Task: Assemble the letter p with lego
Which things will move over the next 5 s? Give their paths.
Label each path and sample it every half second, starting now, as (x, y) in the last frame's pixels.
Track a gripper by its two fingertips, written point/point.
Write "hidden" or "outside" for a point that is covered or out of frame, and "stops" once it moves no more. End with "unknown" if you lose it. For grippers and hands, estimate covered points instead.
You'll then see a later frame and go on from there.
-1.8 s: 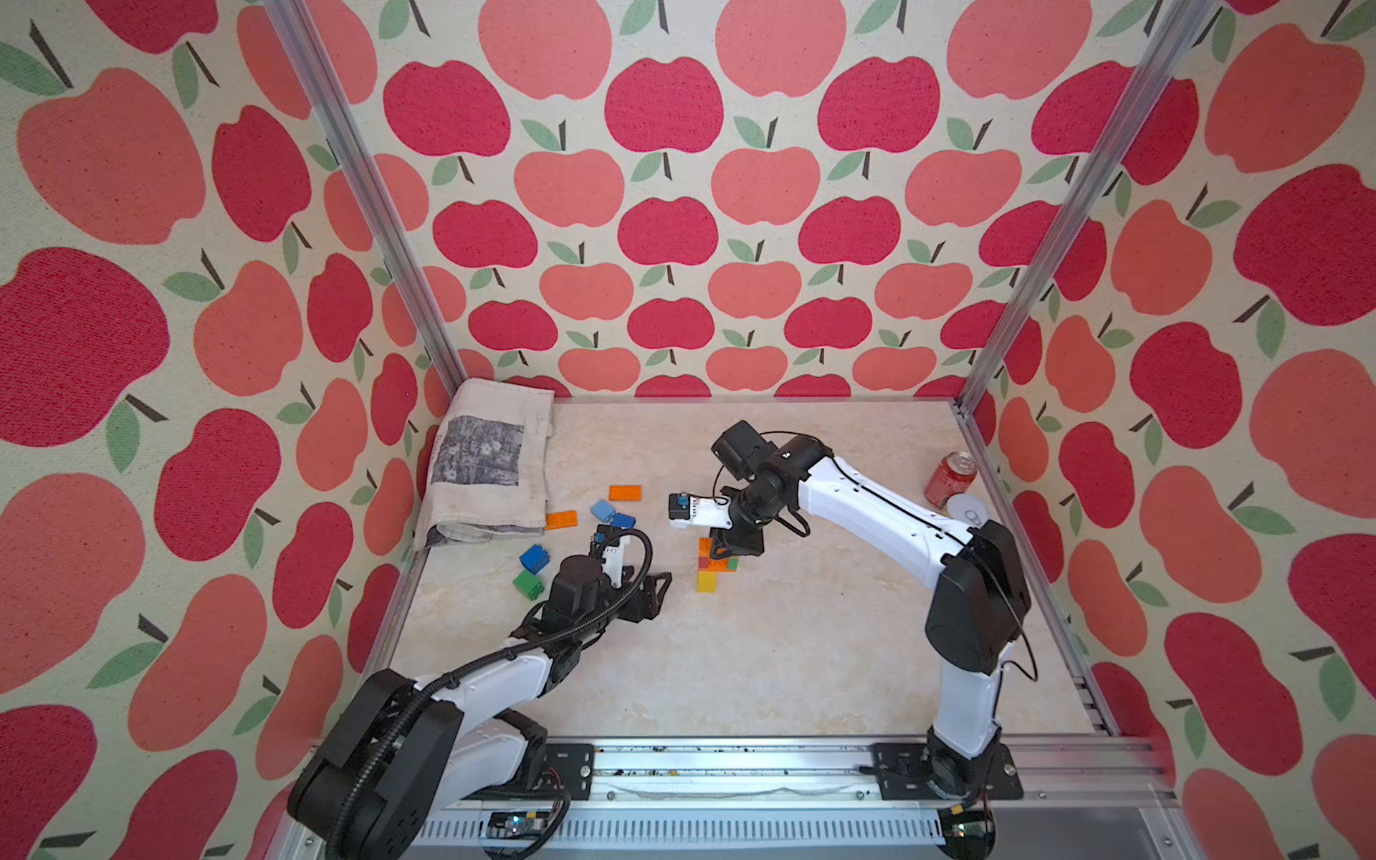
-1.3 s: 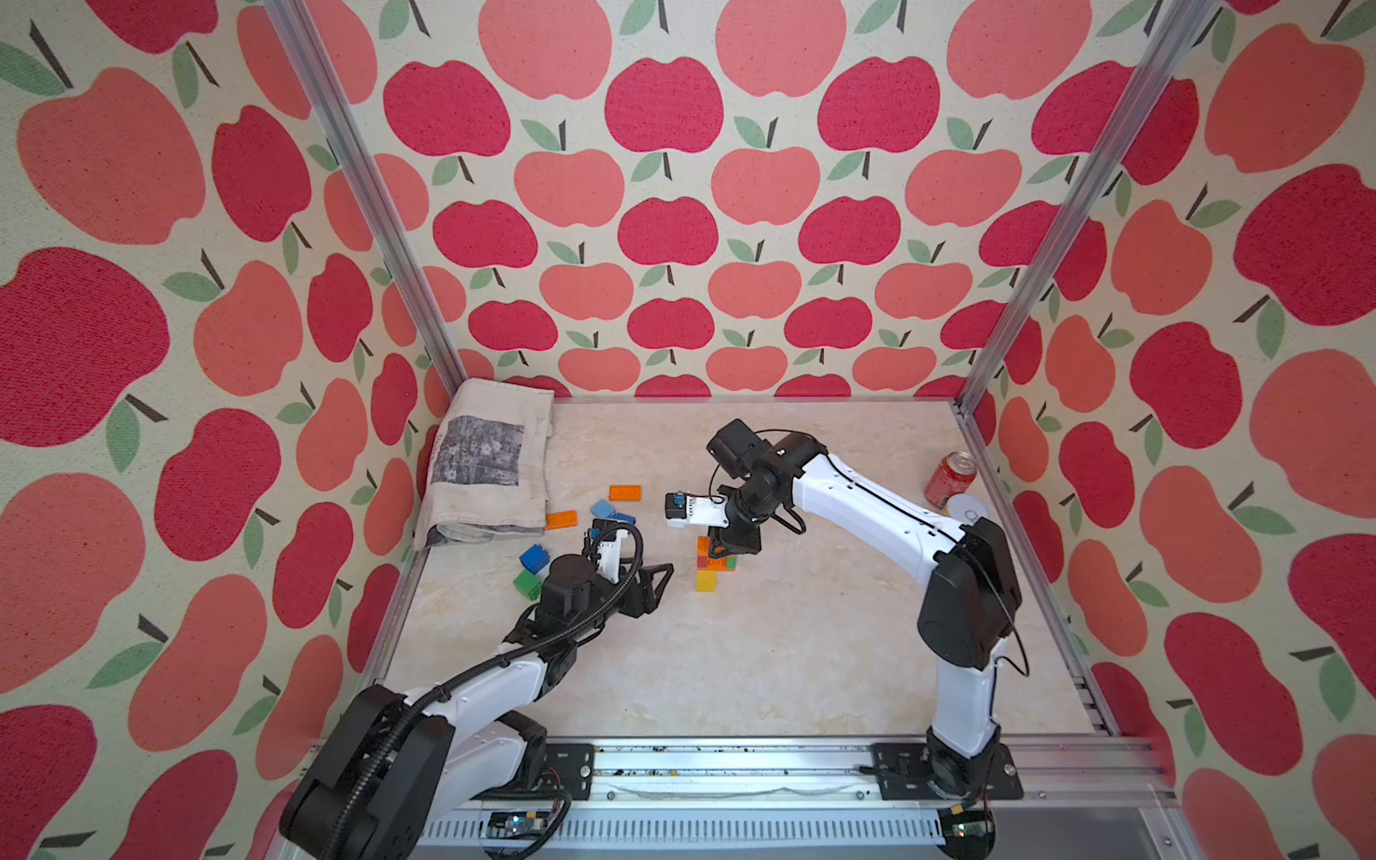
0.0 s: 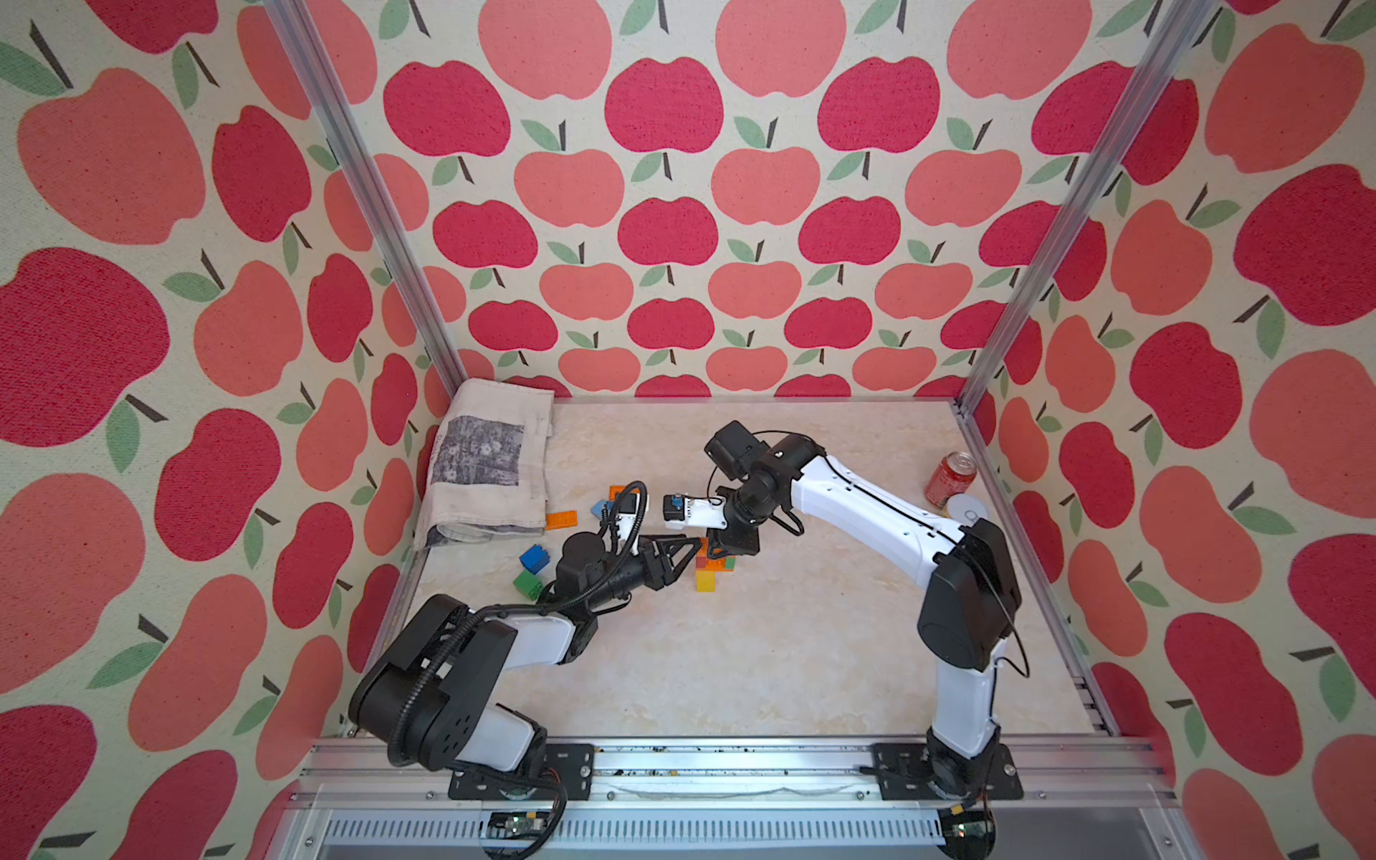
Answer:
robot's left gripper: (685, 538)/(700, 542) (696, 540)/(708, 542) (699, 536)/(708, 538) (698, 535)/(708, 537) (697, 535)/(707, 537) (696, 536)/(706, 537) (696, 536)/(706, 537) (692, 540)/(708, 544) (676, 555)/(701, 573) (684, 566)/(708, 590) (699, 564)/(718, 583)
robot's right gripper: (711, 556)/(711, 539) (711, 556)/(711, 539) (712, 561)/(712, 539) (711, 546)/(714, 518) (711, 544)/(714, 521) (714, 546)/(721, 517) (721, 569)/(729, 540) (720, 563)/(725, 547) (728, 561)/(735, 547) stops

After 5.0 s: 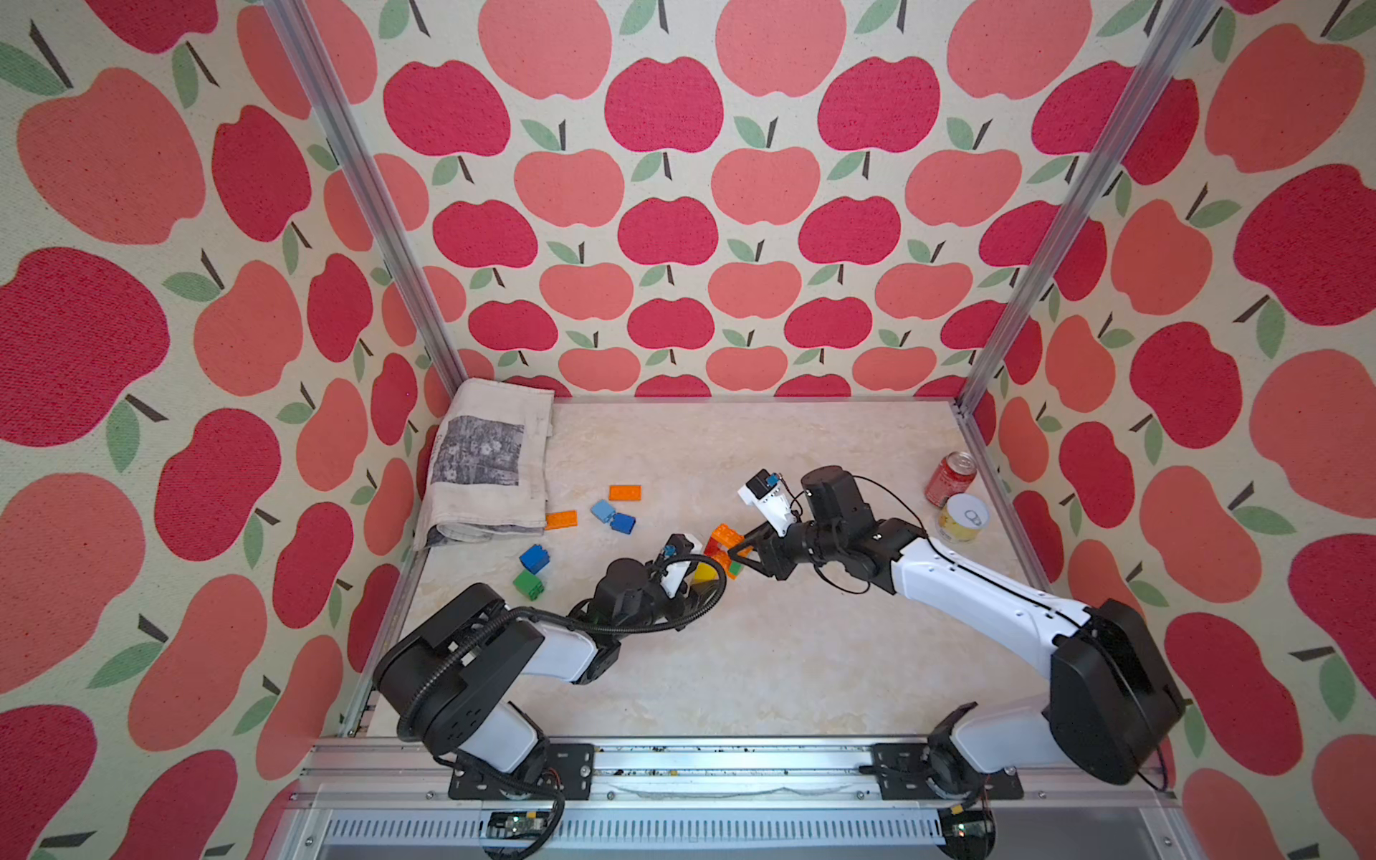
multicolored lego P assembly: (720, 553) (725, 544) (730, 535) (735, 527) (709, 511) (699, 503) stops
robot's left gripper: (699, 564)/(718, 583) (704, 562)/(719, 576) (708, 559)/(722, 571) (715, 540)/(729, 550) (694, 505)/(711, 506) (684, 511)/(701, 510) (685, 511)/(708, 510) (642, 505)/(674, 501) (605, 502)/(645, 498) stops
robot's right gripper: (730, 553)/(740, 544) (730, 552)/(740, 543) (732, 549)/(745, 540) (770, 532)/(794, 520) (831, 567)/(863, 558) (836, 571)/(868, 562) stops

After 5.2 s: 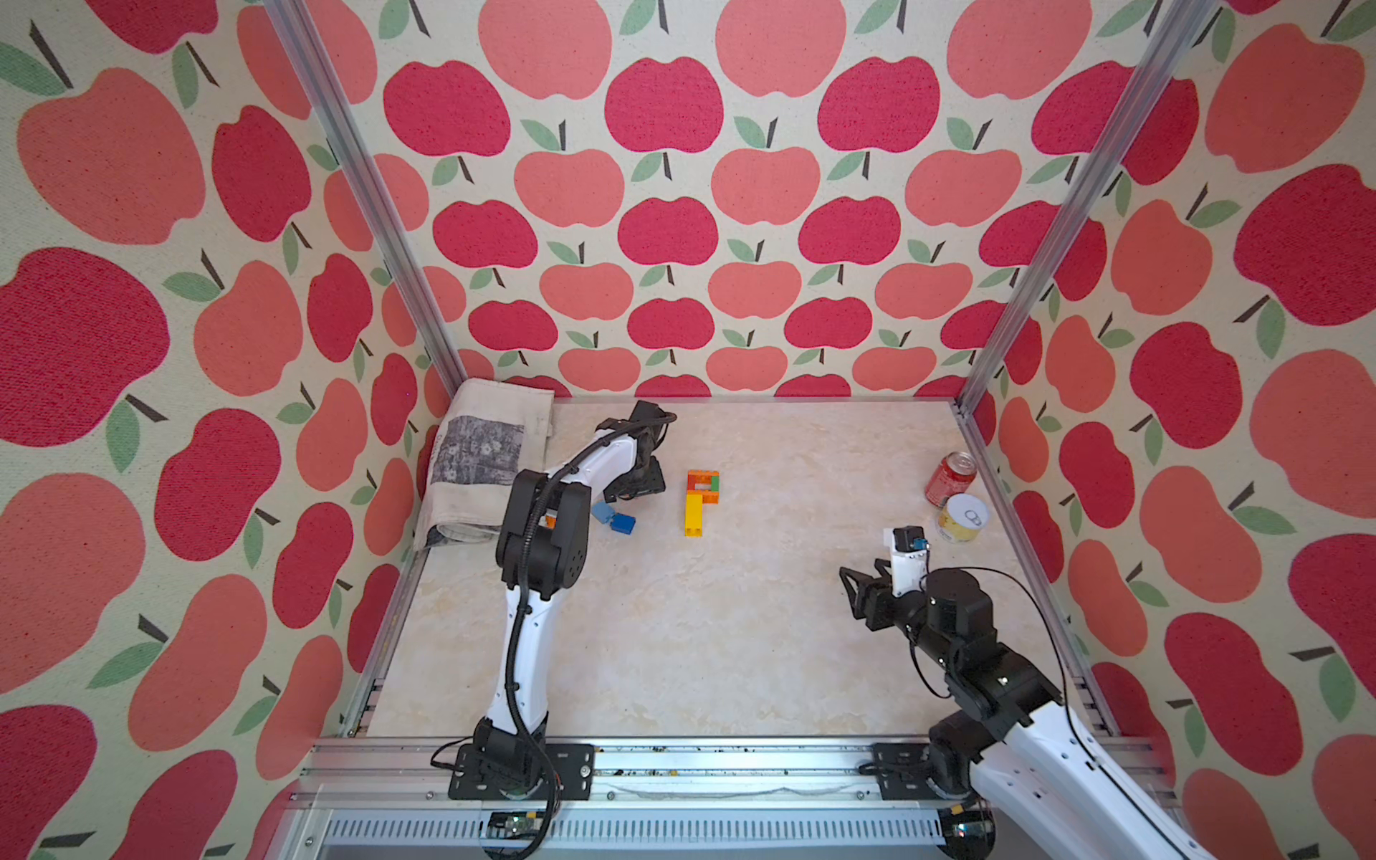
orange lego brick: hidden (630, 488) hidden (731, 501) (746, 512) (756, 536) (763, 542) (771, 545) (777, 551) (759, 592) (747, 615)
robot's left gripper: (616, 496)/(650, 489) (621, 485)/(641, 481) (633, 496)/(647, 493) (717, 492)/(729, 493) (745, 510)/(751, 518) (755, 529)/(758, 540) (769, 550)/(769, 563) (774, 557)/(773, 571) (734, 524)/(747, 550) (620, 508)/(655, 515) (572, 528)/(608, 523)
robot's right gripper: (841, 570)/(875, 563) (841, 571)/(875, 564) (824, 574)/(852, 564) (782, 566)/(796, 555) (757, 567)/(764, 555) (773, 559)/(778, 537) (775, 560)/(779, 536) (770, 554)/(772, 541) (774, 536)/(781, 525) (747, 578)/(756, 564) (728, 619)/(728, 602)

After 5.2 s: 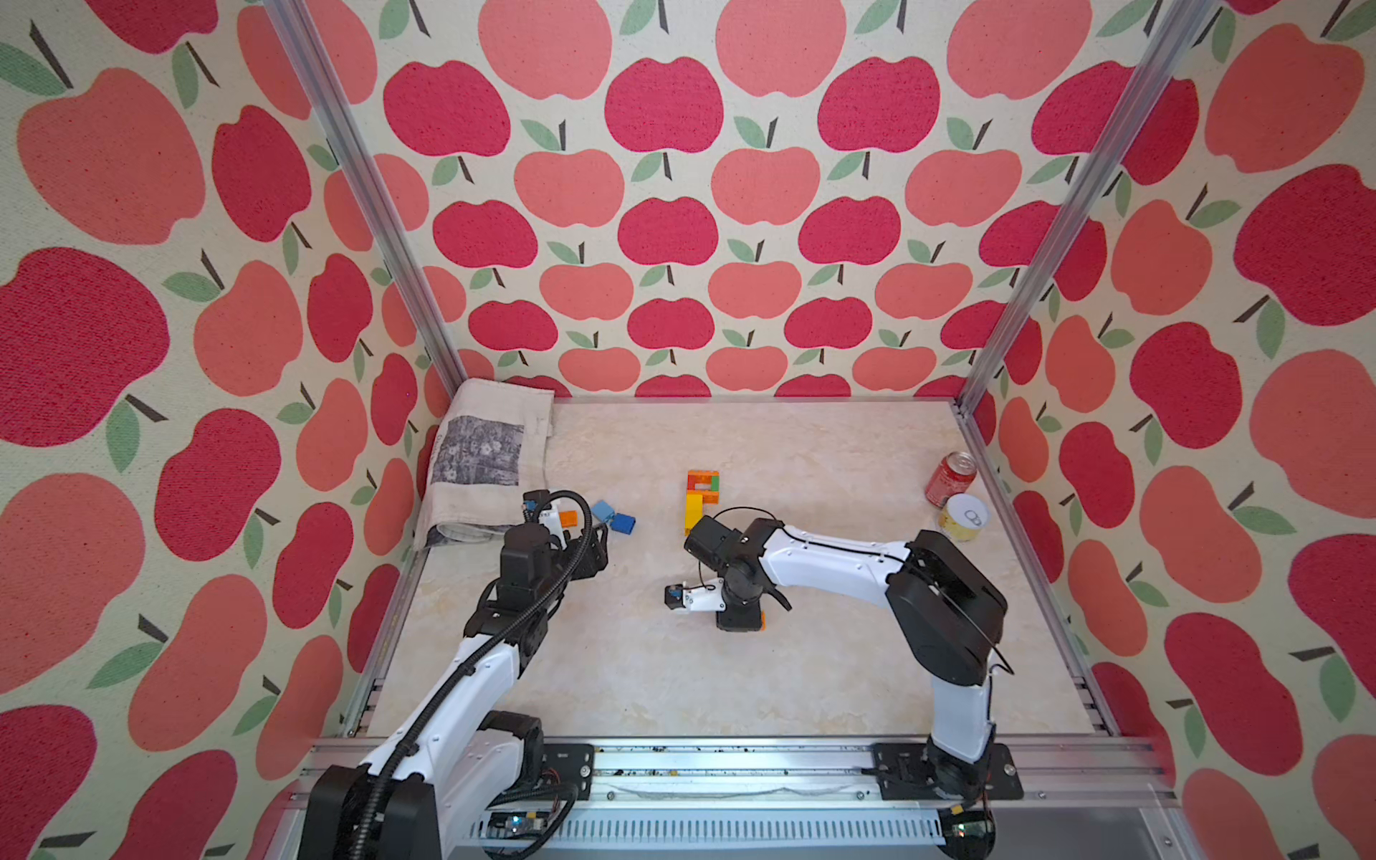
light blue lego brick: (604, 512) (604, 512) hidden hidden hidden hidden hidden (742, 568) stops
robot's left gripper: (568, 534)/(605, 527) (568, 535)/(602, 525) (587, 524)/(616, 514) (597, 510)/(617, 503) (596, 513)/(611, 508) (671, 504)/(687, 513) (715, 543)/(723, 560) (738, 556)/(743, 576) (744, 563)/(748, 583) (740, 553)/(748, 585) (720, 545)/(733, 583)
robot's right gripper: (730, 629)/(729, 608) (731, 623)/(731, 590) (751, 621)/(762, 582) (743, 612)/(757, 573) (750, 591)/(770, 557) (771, 563)/(795, 546) (762, 572)/(779, 561) (748, 570)/(759, 563) (746, 571)/(752, 569) (748, 568)/(751, 567) (749, 559)/(751, 558)

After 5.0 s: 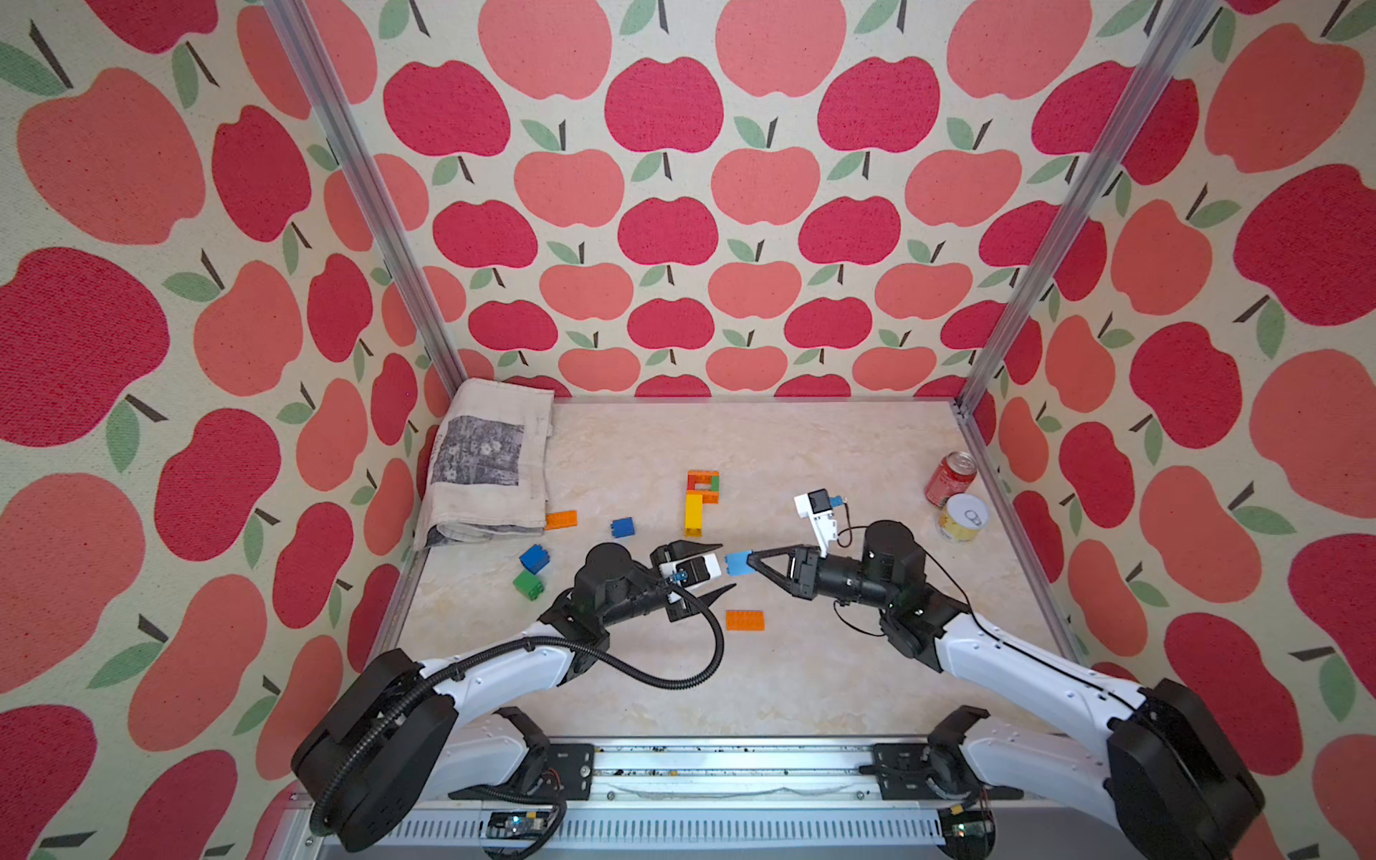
light blue lego brick: (737, 563) (737, 563) (737, 563) (739, 565) (740, 569) (735, 578) hidden (729, 615) stops
robot's left gripper: (720, 545)/(733, 583) (726, 552)/(735, 582) (727, 554)/(733, 578) (729, 554)/(734, 576) (727, 560)/(732, 581) (731, 583)/(735, 603) (726, 586)/(728, 603) (725, 596)/(725, 613) (725, 599)/(724, 616) (730, 603)/(731, 621) (733, 604)/(735, 622)
robot's right gripper: (749, 559)/(751, 558) (748, 560)/(749, 559) (747, 561)/(749, 560) (747, 563)/(751, 561) (763, 585)/(774, 570) (797, 572)/(815, 554) (833, 574)/(855, 559) (843, 573)/(867, 560) stops

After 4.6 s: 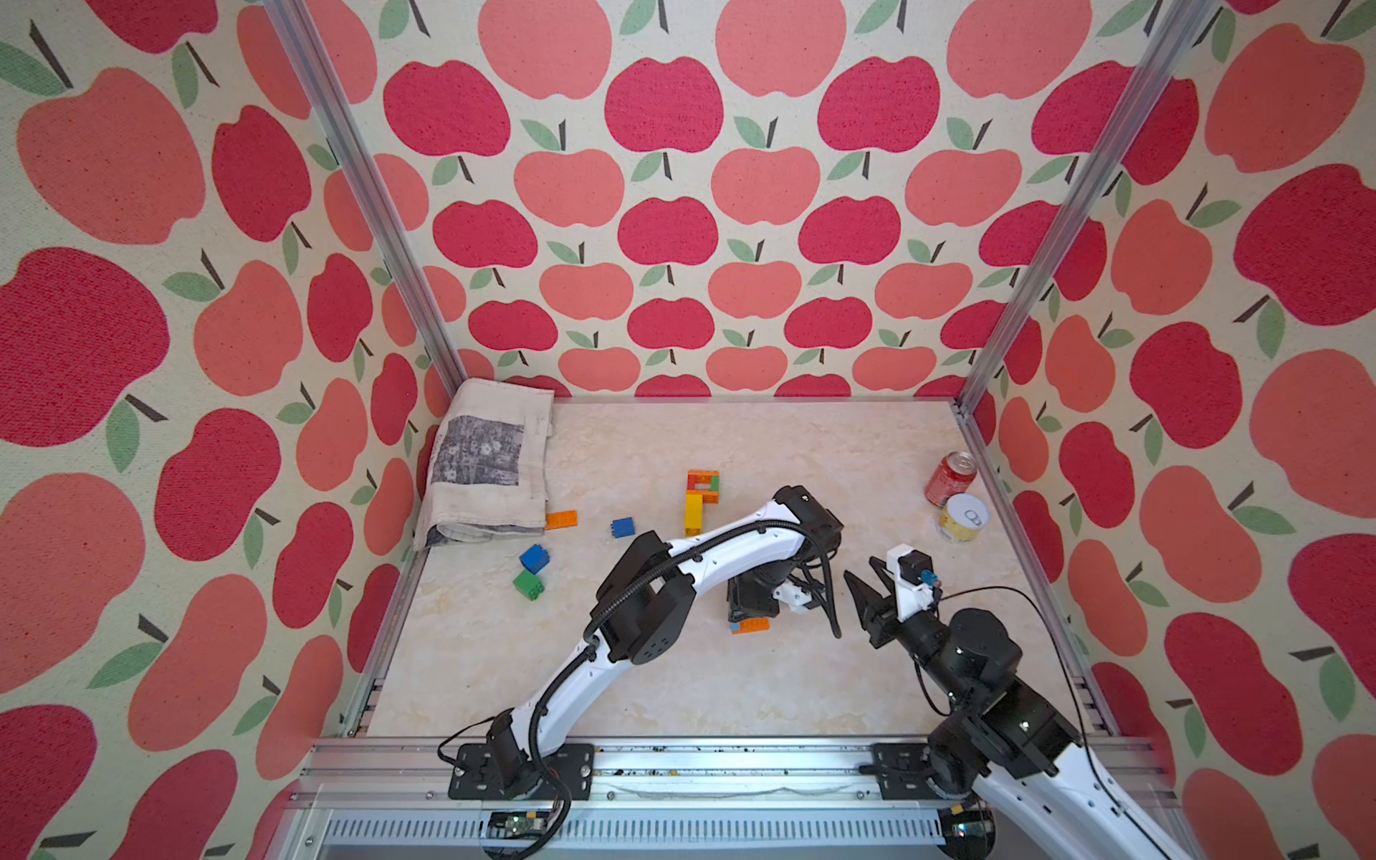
dark blue lego brick: (621, 527) (621, 527) (621, 527) (621, 527) (621, 527) (621, 527) hidden (621, 527) (621, 527) (627, 546) (631, 574)
robot's left gripper: (732, 602)/(733, 620) (733, 604)/(735, 622) (738, 606)/(741, 624) (714, 614)/(716, 632) (720, 608)/(718, 634) (737, 585)/(736, 626) (650, 527)/(679, 547) (571, 546)/(601, 534) (599, 507)/(621, 499) (629, 525)/(643, 522) (633, 563)/(651, 560)
robot's right gripper: (845, 573)/(869, 561) (845, 574)/(869, 561) (845, 574)/(869, 561) (845, 573)/(870, 561) (846, 573)/(871, 561) (839, 575)/(865, 562) (789, 565)/(814, 546) (719, 551)/(739, 527) (715, 548)/(734, 523) (718, 545)/(738, 519) (707, 548)/(723, 520)

